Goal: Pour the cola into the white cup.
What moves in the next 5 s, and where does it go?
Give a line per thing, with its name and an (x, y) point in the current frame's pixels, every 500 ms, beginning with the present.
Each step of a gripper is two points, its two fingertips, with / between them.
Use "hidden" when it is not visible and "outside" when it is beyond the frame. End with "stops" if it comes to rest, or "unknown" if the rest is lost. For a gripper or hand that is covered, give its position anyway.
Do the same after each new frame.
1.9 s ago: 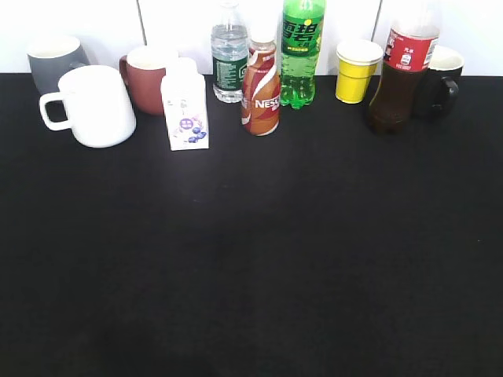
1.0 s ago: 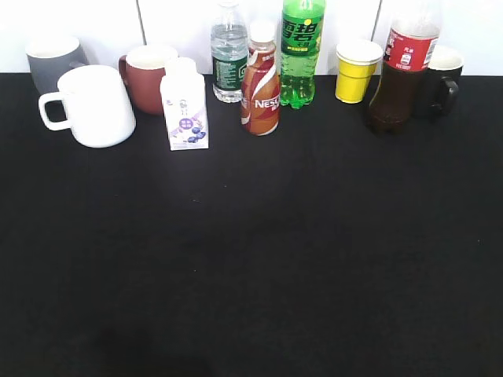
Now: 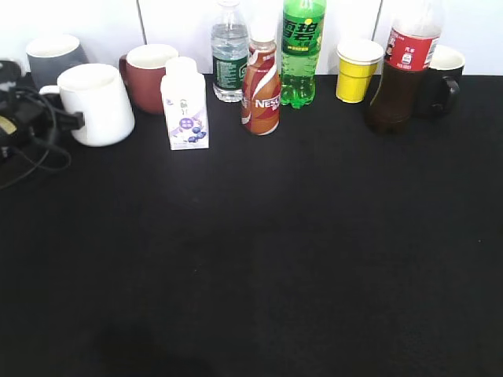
white mug: (91, 104) (101, 123) (116, 138) (128, 144) (128, 141) (128, 140) (132, 150) (139, 174) (145, 199) stops
cola bottle with red label: (404, 64) (404, 64) (404, 64) (404, 64) (403, 64) (406, 58) (358, 61) (273, 84) (257, 103) (254, 92) (253, 85)
robot's left gripper: (61, 99)/(66, 99) outside (90, 105)/(95, 106) (96, 105)/(100, 107) (96, 104)/(100, 105) (95, 101)/(100, 103) (95, 101)/(100, 103) (110, 136)/(114, 138) (119, 144)/(123, 147) (122, 149)/(125, 152) (123, 145)/(127, 148)
robot's right gripper: outside outside outside (409, 80)/(461, 79) (376, 67)/(421, 70) (375, 71)/(400, 72) (351, 37)/(381, 30) (270, 100)/(283, 67) (277, 93)/(281, 60) (281, 70)/(282, 37) (282, 57)/(282, 25)

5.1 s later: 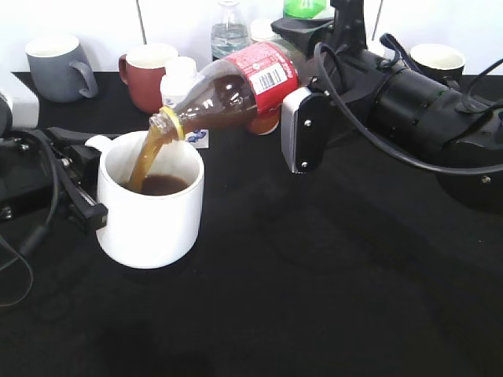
white mug: (147, 199) (115, 162) (82, 124) (71, 106) (85, 111) stops
cola bottle with red label: (252, 84) (270, 67) (287, 50) (299, 39) (305, 35) (337, 45) (370, 55) (402, 65) stops
robot's left gripper: (123, 145)/(127, 148) (113, 111)/(117, 113) (7, 80)/(13, 80) (48, 96)/(52, 96) (28, 119)/(48, 119) (25, 88)/(48, 90) (24, 95)/(48, 97) (24, 94)/(48, 97) outside/(4, 209) outside outside
robot's right gripper: (282, 57)/(282, 24) (271, 63)/(283, 28) (262, 52)/(287, 39) (265, 50)/(291, 38) (271, 45)/(297, 35) (410, 28)/(439, 24) (382, 73)/(406, 73) (381, 89)/(424, 88) (462, 183)/outside outside outside

